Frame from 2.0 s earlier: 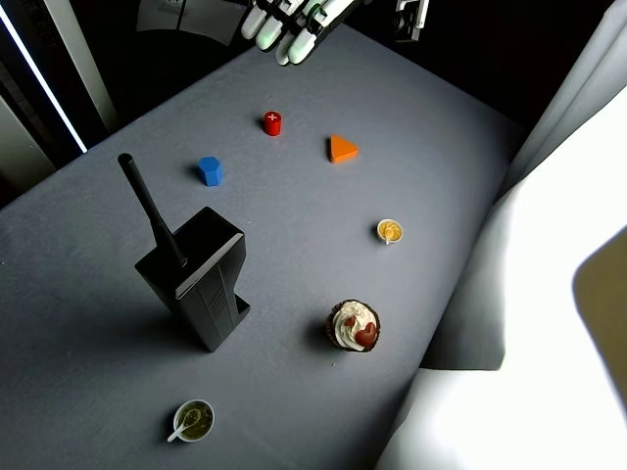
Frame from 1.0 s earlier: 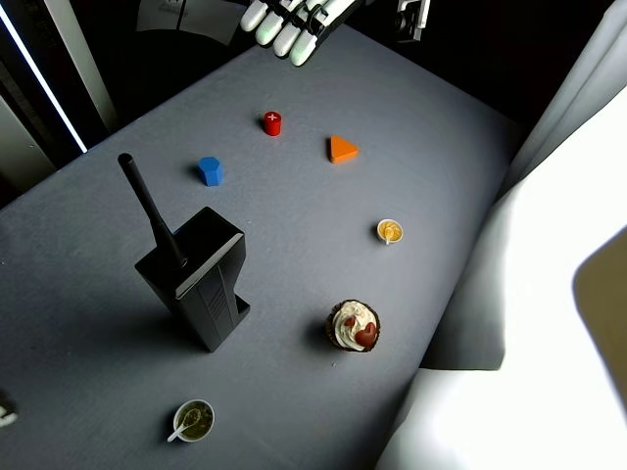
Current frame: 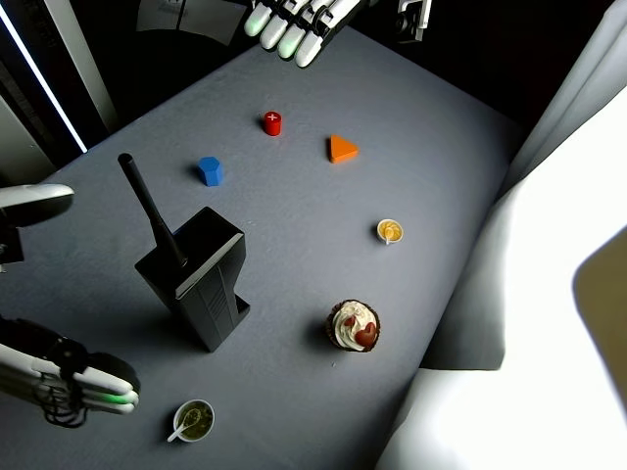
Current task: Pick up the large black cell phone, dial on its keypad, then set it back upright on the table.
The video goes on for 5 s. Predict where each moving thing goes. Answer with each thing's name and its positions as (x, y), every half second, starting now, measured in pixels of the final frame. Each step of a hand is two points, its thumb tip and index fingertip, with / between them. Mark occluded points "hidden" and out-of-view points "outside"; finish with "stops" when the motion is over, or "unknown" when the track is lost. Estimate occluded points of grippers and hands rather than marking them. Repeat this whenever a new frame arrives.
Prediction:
large black cell phone: (193, 273) (193, 273) (193, 273) (195, 271) (198, 268) (202, 262) (207, 247) (255, 179) (266, 127) (277, 123) (288, 119)
left robot hand: (72, 195)/(135, 385) (126, 234)/(168, 399) (165, 232)/(212, 383) (182, 225)/(238, 357) (194, 217)/(260, 329) (205, 208)/(276, 295) (211, 197)/(265, 238) (233, 124)/(320, 157) (235, 67)/(325, 86) (246, 60)/(340, 78) (257, 54)/(355, 69)
right robot hand: (256, 4)/(250, 33) (256, 3)/(249, 31) (257, 3)/(250, 30) (253, 3)/(247, 28) (249, 2)/(241, 26) (244, 2)/(236, 25) (238, 2)/(228, 27) (260, 6)/(254, 50) (265, 20)/(282, 31) (277, 41)/(298, 67) (289, 62)/(314, 102)

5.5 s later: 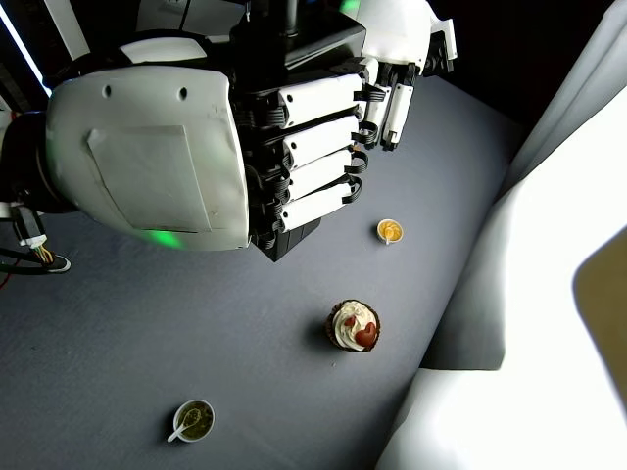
large black cell phone: (299, 115) (304, 115) (303, 114) (307, 116) (303, 119) (292, 139) (276, 169) (259, 198) (239, 221) (221, 241) (210, 251)
left robot hand: (268, 47)/(369, 61) (274, 45)/(375, 60) (273, 45)/(373, 59) (277, 44)/(380, 63) (275, 47)/(378, 66) (266, 67)/(368, 91) (253, 98)/(352, 129) (239, 129)/(334, 166) (217, 164)/(308, 196) (197, 193)/(284, 223) (187, 206)/(269, 233)
right robot hand: (302, 83)/(330, 137) (304, 98)/(328, 153) (292, 100)/(311, 157) (316, 83)/(346, 142) (299, 94)/(322, 151) (281, 80)/(296, 133) (264, 49)/(268, 97) (257, 26)/(253, 71) (294, 36)/(286, 81) (323, 45)/(313, 92) (320, 48)/(312, 99)

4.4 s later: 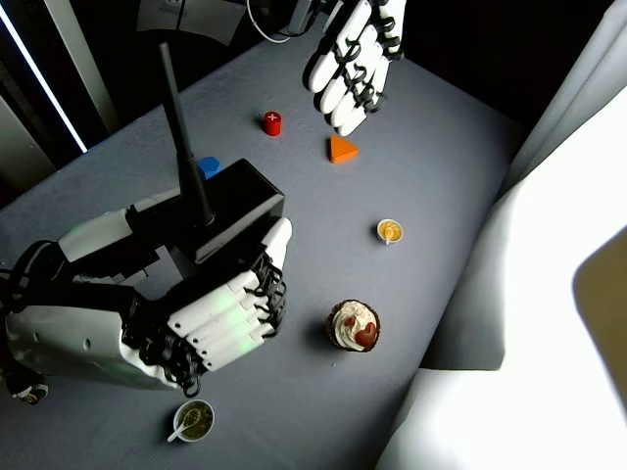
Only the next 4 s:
large black cell phone: (223, 239) (213, 249) (202, 259) (192, 268) (187, 272) (184, 269) (182, 266) (181, 264) (179, 261)
left robot hand: (199, 191)/(287, 220) (189, 203)/(272, 231) (179, 215)/(258, 242) (169, 226)/(245, 251) (164, 230)/(239, 253) (159, 226)/(237, 255) (148, 221)/(239, 284) (137, 216)/(241, 313) (128, 211)/(243, 336)
right robot hand: (323, 44)/(313, 90) (321, 48)/(312, 97) (318, 51)/(311, 105) (314, 53)/(306, 110) (304, 52)/(292, 108) stops

